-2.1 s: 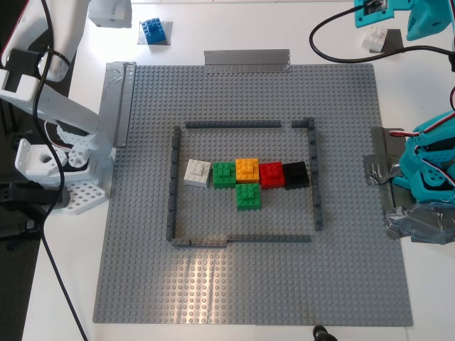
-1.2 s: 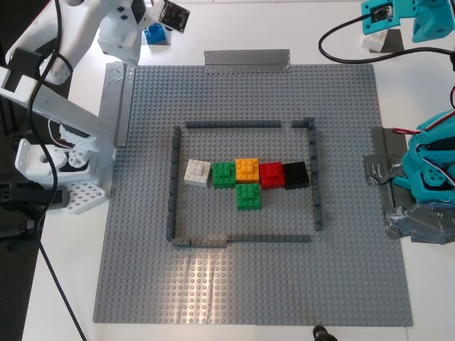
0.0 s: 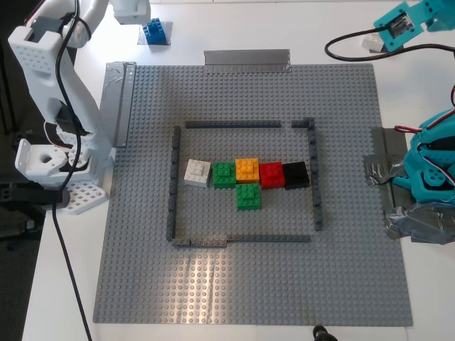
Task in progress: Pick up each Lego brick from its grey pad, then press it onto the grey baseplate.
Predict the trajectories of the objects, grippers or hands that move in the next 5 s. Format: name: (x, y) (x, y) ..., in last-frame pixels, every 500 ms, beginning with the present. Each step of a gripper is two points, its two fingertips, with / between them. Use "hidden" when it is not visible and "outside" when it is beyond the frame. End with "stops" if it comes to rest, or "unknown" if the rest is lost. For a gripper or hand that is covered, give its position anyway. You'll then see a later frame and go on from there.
blue Lego brick: (154, 31) (154, 31) (154, 31) (154, 31) (154, 31) (154, 30) (154, 33) (157, 37) (163, 41) (169, 57) (176, 80)
left gripper: (145, 26)/(155, 3) (147, 27)/(155, 7) (149, 29)/(155, 11) (150, 31)/(155, 14) (150, 31)/(156, 16) (151, 29)/(156, 19) (151, 33)/(155, 24) (154, 37)/(159, 27) (158, 41)/(165, 31) (161, 57)/(170, 47) (166, 77)/(178, 69)
right gripper: (427, 31)/(419, 21) (420, 26)/(408, 15) (414, 22)/(398, 8) (404, 27)/(382, 12) (392, 35)/(372, 19) (387, 37)/(370, 21) (383, 38)/(366, 22) (381, 39)/(364, 24) (380, 40)/(365, 27) (382, 39)/(370, 31) (386, 38)/(375, 30)

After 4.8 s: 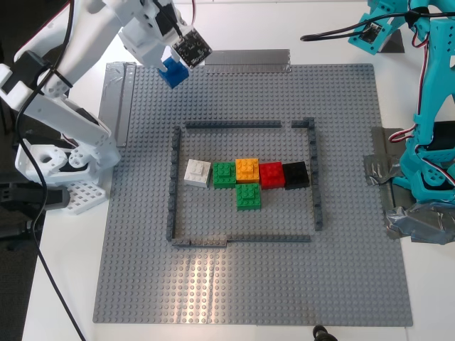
blue Lego brick: (173, 73) (180, 90) (210, 100) (232, 117) (239, 138) (241, 142) (244, 146) (247, 148) (249, 149) stops
white Lego brick: (378, 39) (383, 40) (385, 30) (375, 38) (349, 76) (329, 110) (309, 144) (301, 173) (296, 201) (291, 223) (286, 225)
left gripper: (164, 71)/(175, 63) (170, 87)/(182, 80) (201, 96)/(214, 89) (224, 112)/(237, 107) (230, 133)/(244, 131) (233, 137)/(246, 135) (236, 141)/(249, 139) (238, 142)/(251, 141) (240, 143)/(254, 142) (241, 144)/(255, 143) (232, 142)/(250, 141)
right gripper: (384, 38)/(373, 31) (389, 38)/(378, 30) (389, 27)/(378, 19) (378, 36)/(369, 27) (355, 75)/(344, 65) (335, 109)/(323, 100) (315, 142)/(303, 135) (307, 170)/(294, 165) (303, 197)/(289, 193) (298, 218)/(284, 216) (293, 219)/(279, 219)

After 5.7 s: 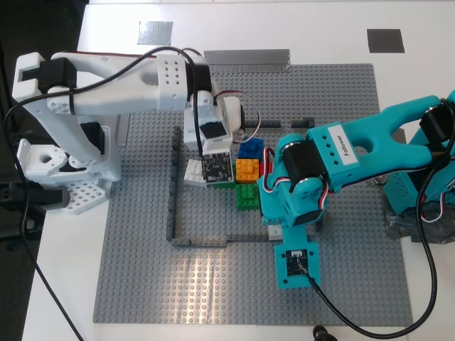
white Lego brick: (279, 227) (264, 222) (255, 220) (250, 221) stops
left gripper: (220, 139)/(242, 138) (213, 80)/(233, 67) (148, 46)/(163, 28) (115, 25)/(122, 5) (117, 15)/(124, 1) (124, 24)/(130, 3) (129, 25)/(136, 2) (136, 20)/(142, 0) (136, 19)/(142, 0) (135, 19)/(141, 0) (134, 23)/(139, 1)
right gripper: (287, 221)/(272, 222) (271, 216)/(257, 216) (262, 214)/(248, 214) (257, 215)/(243, 215) (253, 213)/(238, 213) (254, 213)/(240, 213) (256, 215)/(242, 216) (257, 216)/(242, 217) (256, 214)/(242, 215) (256, 214)/(224, 215) (262, 185)/(221, 188)

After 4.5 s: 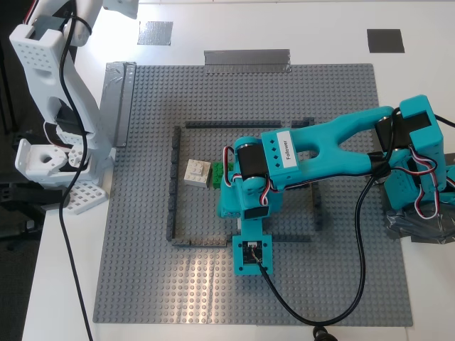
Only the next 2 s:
right gripper: (256, 214)/(224, 215) (262, 185)/(221, 188) (313, 60)/(290, 36) (380, 53)/(368, 37) (433, 48)/(431, 38)

